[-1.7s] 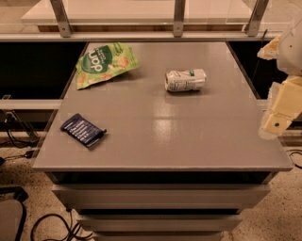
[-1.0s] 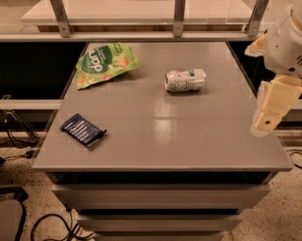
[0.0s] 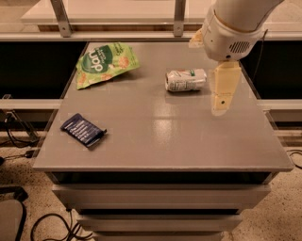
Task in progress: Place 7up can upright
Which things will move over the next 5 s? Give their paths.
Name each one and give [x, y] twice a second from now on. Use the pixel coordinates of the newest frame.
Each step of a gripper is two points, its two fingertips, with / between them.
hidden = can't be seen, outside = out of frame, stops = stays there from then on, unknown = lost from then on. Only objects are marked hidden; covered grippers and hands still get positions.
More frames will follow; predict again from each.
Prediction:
robot gripper with cream fingers: [218, 112]/[191, 45] [203, 105]/[172, 45] [188, 101]/[161, 46] [177, 100]/[156, 47] [172, 101]/[156, 51] [172, 101]/[159, 54] [172, 100]/[161, 56] [172, 100]/[162, 57] [174, 99]/[164, 59] [177, 99]/[167, 60] [179, 97]/[169, 62]

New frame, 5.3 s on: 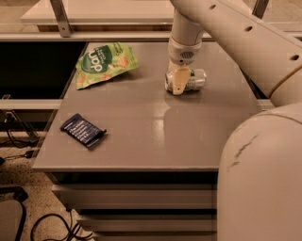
silver 7up can: [185, 80] [186, 79] [186, 78] [183, 69] [181, 62] [179, 65] [177, 69] [172, 69] [164, 63] [161, 61] [160, 63]
robot gripper with cream fingers: [177, 93]/[172, 69] [177, 91]/[172, 70] [177, 89]/[172, 69] [172, 78]/[168, 60] [167, 69]/[165, 53] [165, 72]/[163, 54] [163, 74]/[160, 56] [158, 73]/[159, 53] [151, 64]/[158, 45] stops

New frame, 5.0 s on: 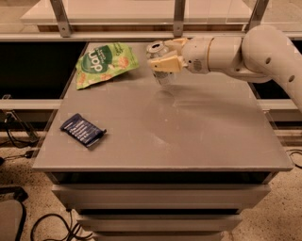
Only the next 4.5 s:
silver 7up can: [160, 63] [161, 66] [162, 68] [164, 70] [165, 72] [167, 72] [168, 72] [171, 72] stops
robot gripper with cream fingers: [150, 64]/[159, 46] [151, 66]/[160, 48] [151, 68]/[161, 50] [153, 69]/[164, 51] [154, 70]/[166, 53] [156, 70]/[169, 53] [159, 70]/[172, 54] [157, 83]/[188, 48] [158, 82]/[190, 46] [166, 80]/[199, 43]

